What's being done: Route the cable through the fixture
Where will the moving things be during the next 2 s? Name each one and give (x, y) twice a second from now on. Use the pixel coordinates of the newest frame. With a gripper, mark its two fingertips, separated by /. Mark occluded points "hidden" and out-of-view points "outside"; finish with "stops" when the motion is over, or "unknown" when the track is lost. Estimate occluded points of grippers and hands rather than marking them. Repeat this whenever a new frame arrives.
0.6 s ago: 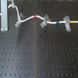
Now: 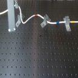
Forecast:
white cable with colored bands: (34, 16) (34, 16) (36, 16) (38, 17) (39, 17)
robot gripper: (17, 8)/(17, 6) (18, 9)/(18, 7) (16, 11)/(17, 9) (14, 14)/(15, 12) (13, 16)/(14, 14)

